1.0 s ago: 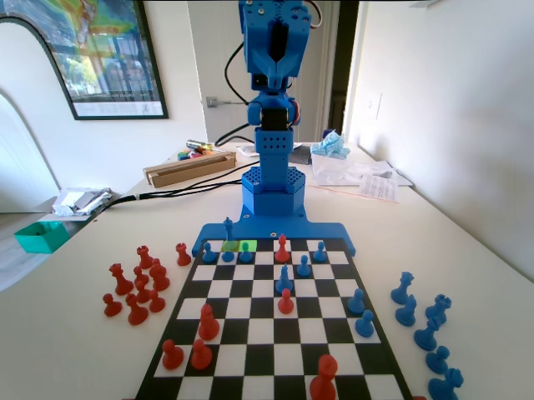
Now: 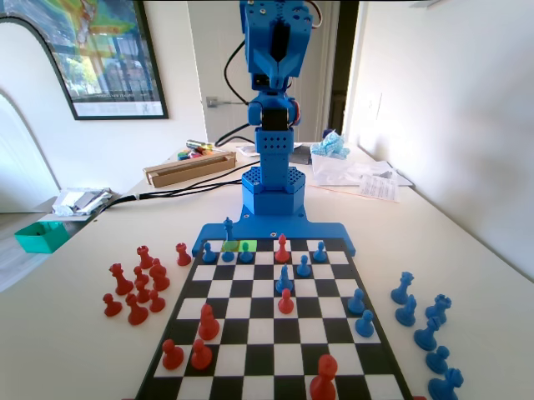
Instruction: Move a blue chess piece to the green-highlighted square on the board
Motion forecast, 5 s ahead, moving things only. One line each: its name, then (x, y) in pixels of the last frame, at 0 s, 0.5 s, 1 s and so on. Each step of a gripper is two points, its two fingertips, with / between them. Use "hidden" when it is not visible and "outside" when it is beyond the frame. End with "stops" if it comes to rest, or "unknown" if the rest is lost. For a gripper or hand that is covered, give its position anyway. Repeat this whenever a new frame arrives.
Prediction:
gripper: (270, 110)/(272, 110) (271, 110)/(271, 110) (276, 99)/(276, 99) (258, 134)/(258, 134) (237, 166)/(237, 166) (219, 212)/(226, 209) (223, 228)/(233, 224) (228, 237)/(241, 232) (230, 243)/(242, 237) (227, 245)/(233, 242) (227, 247)/(230, 246)

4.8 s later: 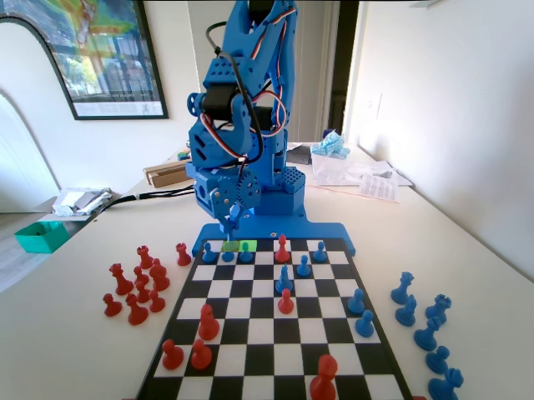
blue chess king: (229, 235) (237, 225) (247, 229) (247, 233) stops
gripper: (228, 247)/(231, 245) (232, 240)/(235, 238) (245, 237)/(248, 235) (243, 245)/(246, 244) (242, 248)/(249, 244) (246, 241)/(261, 232) (250, 197)/(250, 197) (254, 107)/(255, 107) (261, 104)/(261, 104) (266, 110)/(266, 110) (268, 106)/(268, 106)

